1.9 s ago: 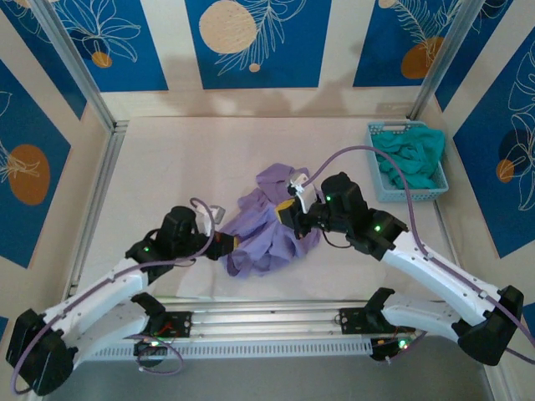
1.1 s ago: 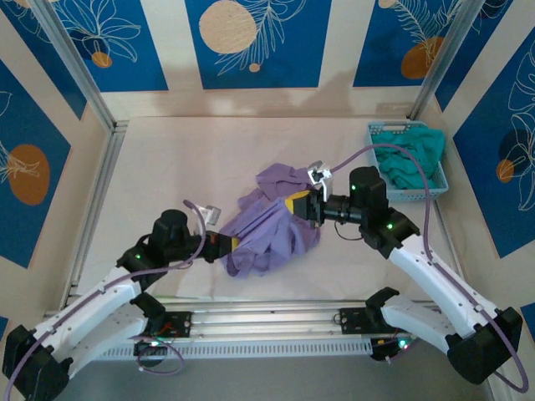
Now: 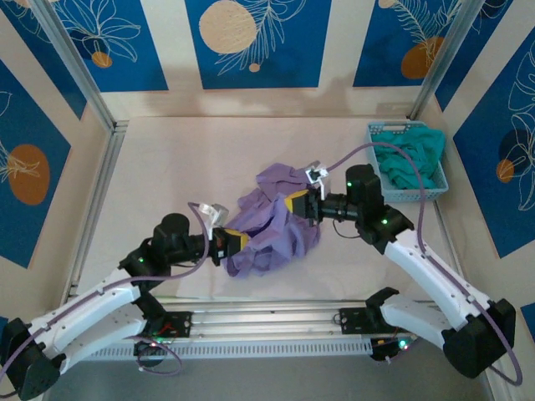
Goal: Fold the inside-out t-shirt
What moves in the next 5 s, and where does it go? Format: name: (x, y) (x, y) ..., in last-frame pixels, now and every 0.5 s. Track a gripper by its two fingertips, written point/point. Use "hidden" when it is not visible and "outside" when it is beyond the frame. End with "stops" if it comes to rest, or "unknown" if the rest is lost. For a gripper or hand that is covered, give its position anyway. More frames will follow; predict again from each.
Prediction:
robot's left gripper: (247, 238)/(247, 238) (257, 251)/(257, 251) (242, 235)/(252, 242) (244, 237)/(249, 244) (263, 238)/(267, 244) (268, 226)/(275, 235) (273, 232)/(276, 243) (276, 256)/(277, 265) (262, 234)/(265, 239) (267, 219)/(271, 223) (271, 212)/(276, 218)
robot's right gripper: (286, 200)/(286, 200) (288, 197)/(288, 197) (279, 210)/(279, 210) stops

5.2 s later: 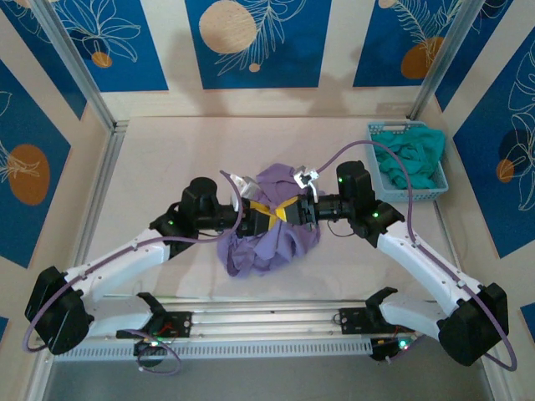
robot's left gripper: (270, 212)/(276, 218) (264, 209)/(268, 213) (265, 219)/(270, 225) (261, 223)/(268, 232) (257, 234)/(261, 239) (259, 234)/(259, 234) (285, 230)/(285, 230) (291, 226)/(291, 226) (276, 221)/(276, 221) (255, 217)/(266, 220) (277, 218)/(284, 222)
robot's right gripper: (276, 211)/(276, 211) (278, 214)/(278, 214) (274, 214)/(274, 214) (272, 211)/(272, 211) (272, 209)/(272, 209) (273, 214)/(273, 213) (297, 202)/(304, 200) (309, 231)/(317, 231) (297, 219)/(297, 218) (290, 219)/(290, 219) (289, 221)/(289, 221)

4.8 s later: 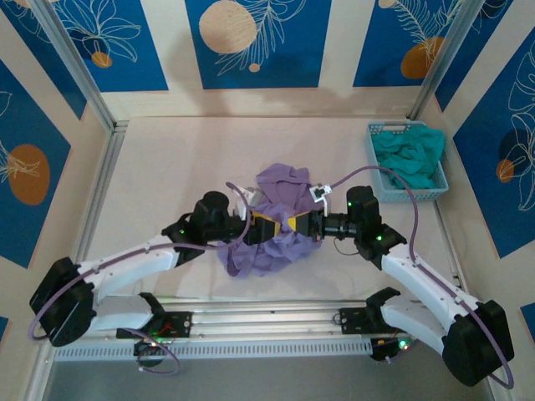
robot's left gripper: (271, 220)/(278, 225) (283, 215)/(286, 217) (282, 218)/(282, 218) (272, 222)/(272, 222) (265, 256)/(271, 260) (232, 235)/(247, 238) (228, 237)/(243, 240) (251, 239)/(264, 245) (256, 236)/(266, 237) (270, 234)/(279, 235) (277, 232)/(287, 234)
robot's right gripper: (288, 221)/(289, 221) (289, 222)/(289, 221) (297, 223)/(300, 221) (290, 230)/(296, 226) (293, 218)/(302, 215) (271, 233)/(281, 226) (278, 231)/(278, 231) (293, 198)/(293, 198) (297, 195)/(298, 194) (321, 197)/(321, 197) (326, 200)/(326, 200)

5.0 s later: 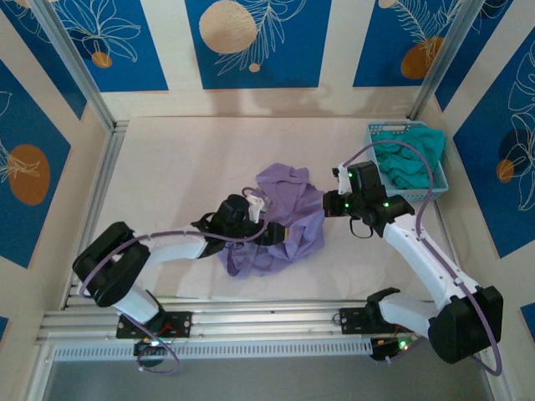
robot's left gripper: (277, 232)/(287, 234) (291, 236)/(291, 236) (247, 187)/(247, 187) (266, 229)/(267, 230) (261, 228)/(273, 232) (265, 228)/(282, 226) (266, 232)/(281, 228) (275, 225)/(285, 222) (281, 221)/(281, 221) (275, 206)/(275, 206) (259, 218)/(259, 218)
robot's right gripper: (325, 200)/(326, 200) (325, 197)/(326, 197) (306, 180)/(306, 180) (318, 208)/(318, 208) (328, 210)/(328, 210) (327, 210)/(327, 210) (328, 209)/(328, 209) (329, 211)/(329, 211) (328, 211)/(329, 211) (322, 217)/(332, 217) (278, 226)/(290, 208)

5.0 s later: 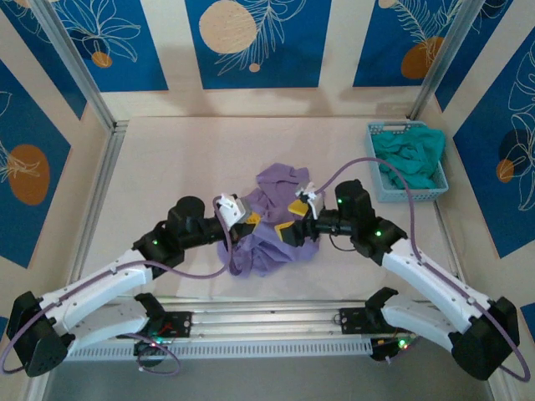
purple t-shirt: (272, 222) (272, 222) (272, 222) (272, 222) (272, 222) (269, 221) (267, 223) (263, 220) (240, 172) (257, 211) (259, 211)
robot's left gripper: (259, 218)/(259, 218) (257, 224)/(257, 224) (246, 219)/(253, 230) (258, 215)/(266, 232) (266, 217)/(268, 221) (222, 192)/(222, 192) (202, 197)/(202, 197) (183, 188)/(183, 188) (132, 119)/(132, 119) (159, 187)/(159, 187) (167, 191)/(167, 191)
robot's right gripper: (277, 227)/(289, 208) (262, 229)/(263, 222) (272, 222)/(273, 221) (273, 220)/(273, 220) (273, 220)/(273, 220) (300, 199)/(316, 195) (283, 200)/(300, 196) (297, 191)/(298, 191) (330, 143)/(330, 143) (310, 225)/(322, 225) (310, 229)/(323, 228)

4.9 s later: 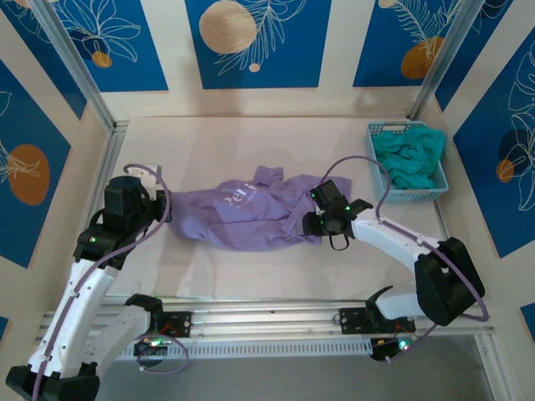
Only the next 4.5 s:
purple t-shirt: (259, 211) (259, 211) (230, 188) (229, 201) (228, 215) (227, 217) (227, 217) (227, 216) (229, 200) (223, 182)
robot's left gripper: (166, 192)/(166, 192) (169, 190)/(169, 190) (128, 148)/(128, 148) (118, 135)/(118, 135) (151, 151)/(151, 151) (154, 151)/(154, 151) (156, 151)/(156, 151) (155, 151)/(155, 151) (134, 148)/(134, 148) (7, 127)/(7, 127)
robot's right gripper: (308, 226)/(321, 225) (318, 234)/(318, 234) (330, 185)/(331, 185) (314, 183)/(315, 183) (304, 194)/(313, 194) (298, 213)/(308, 211) (297, 213)/(305, 211) (299, 207)/(300, 207) (328, 170)/(328, 170) (405, 134)/(405, 134)

